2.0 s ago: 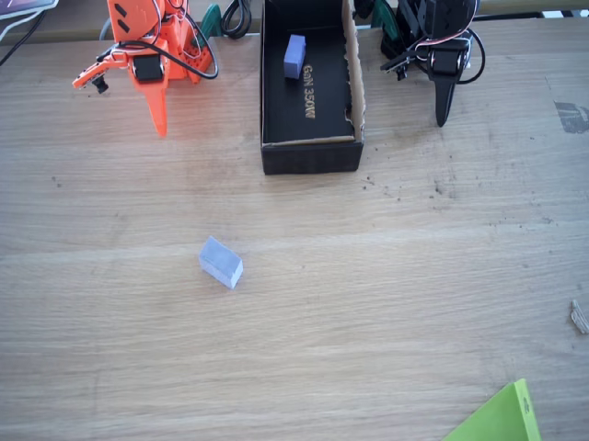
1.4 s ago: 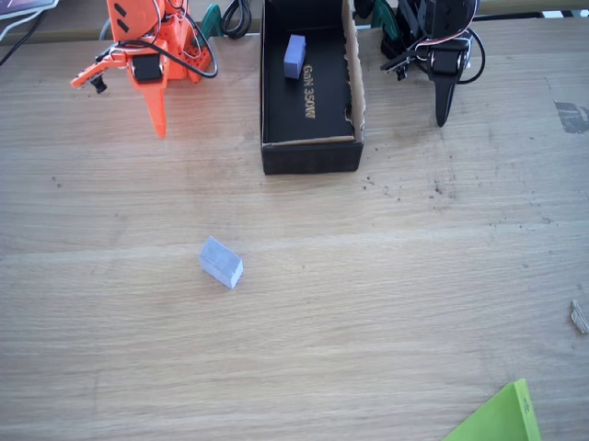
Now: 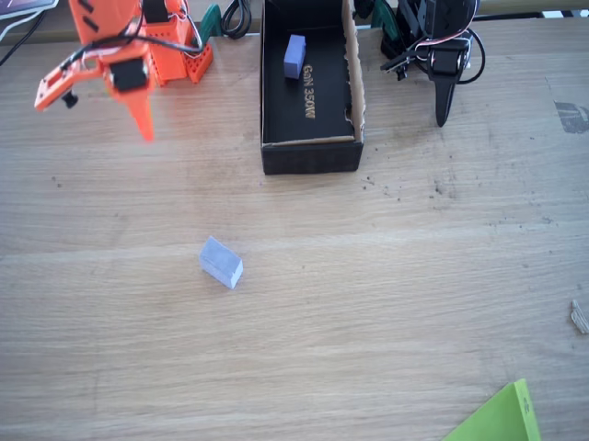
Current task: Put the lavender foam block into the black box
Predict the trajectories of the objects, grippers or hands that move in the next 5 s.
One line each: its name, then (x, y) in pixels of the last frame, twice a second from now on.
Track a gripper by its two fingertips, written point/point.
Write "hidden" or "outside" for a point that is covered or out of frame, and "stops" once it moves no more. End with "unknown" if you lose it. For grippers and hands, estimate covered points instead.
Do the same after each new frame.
left gripper: (150, 141)/(151, 137) (153, 157)/(153, 152) (155, 172)/(156, 167) (155, 186)/(156, 181) (156, 198)/(157, 193) (155, 204)/(157, 199) (173, 202)/(175, 197) (222, 194)/(223, 189) (225, 202)/(227, 196) (217, 212)/(219, 206) (213, 216)/(216, 210)

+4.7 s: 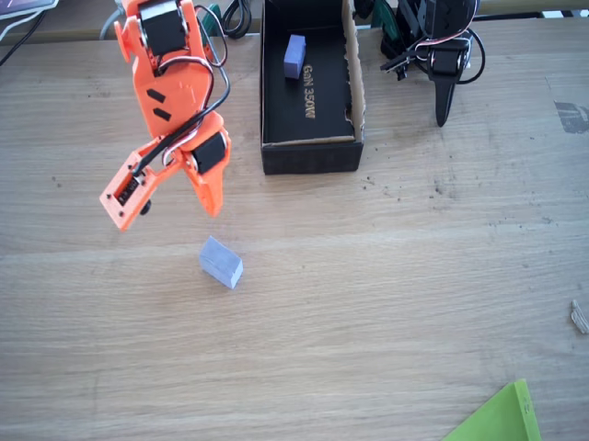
left gripper: (214, 217)/(216, 210) (212, 216)/(216, 210) (210, 214)/(215, 210) (209, 213)/(214, 209) (210, 218)/(216, 214) (212, 223)/(218, 219) (214, 228)/(219, 224) (216, 232)/(221, 228) (218, 237)/(223, 233) (214, 240)/(240, 221) (208, 240)/(246, 226)

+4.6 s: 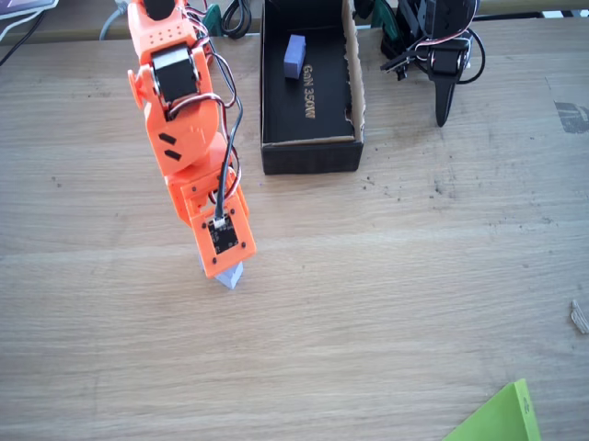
left gripper: (214, 240)/(247, 216) (206, 240)/(246, 229) (212, 238)/(248, 212) (217, 236)/(250, 196) (214, 236)/(246, 194) (208, 236)/(240, 194) (202, 238)/(235, 198) (198, 249)/(233, 216) (193, 261)/(231, 234) (195, 266)/(234, 243) (199, 271)/(238, 251)

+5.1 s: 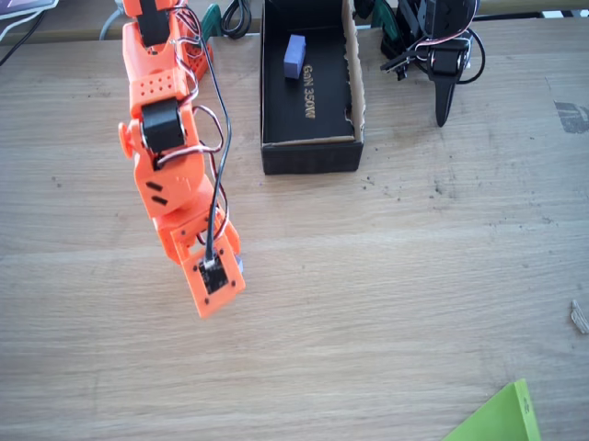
lavender foam block: (222, 260) (221, 261) (213, 254) (208, 214) (232, 143) (256, 72) (278, 38) (297, 59) (313, 75) stops
left gripper: (200, 272)/(238, 253) (202, 275)/(237, 258) (203, 266)/(224, 250) (198, 222)/(221, 210) (226, 152)/(244, 135) (255, 82)/(267, 59) (278, 48)/(290, 20) (295, 67)/(314, 36) (297, 88)/(319, 56) (240, 112)/(255, 90) (184, 136)/(190, 124)

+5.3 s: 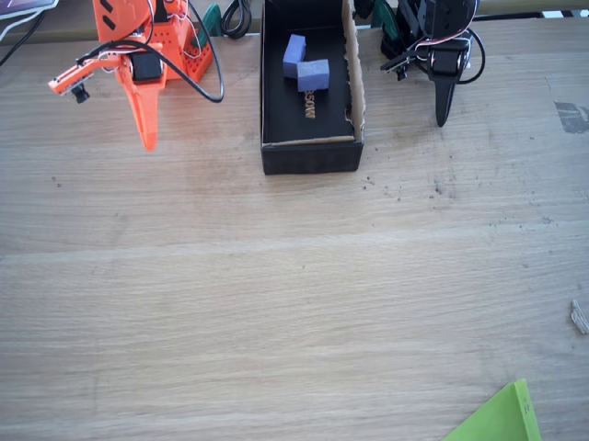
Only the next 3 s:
left gripper: (150, 151)/(151, 145) (156, 146)/(157, 141) (159, 142)/(160, 138) (165, 138)/(165, 133) stops

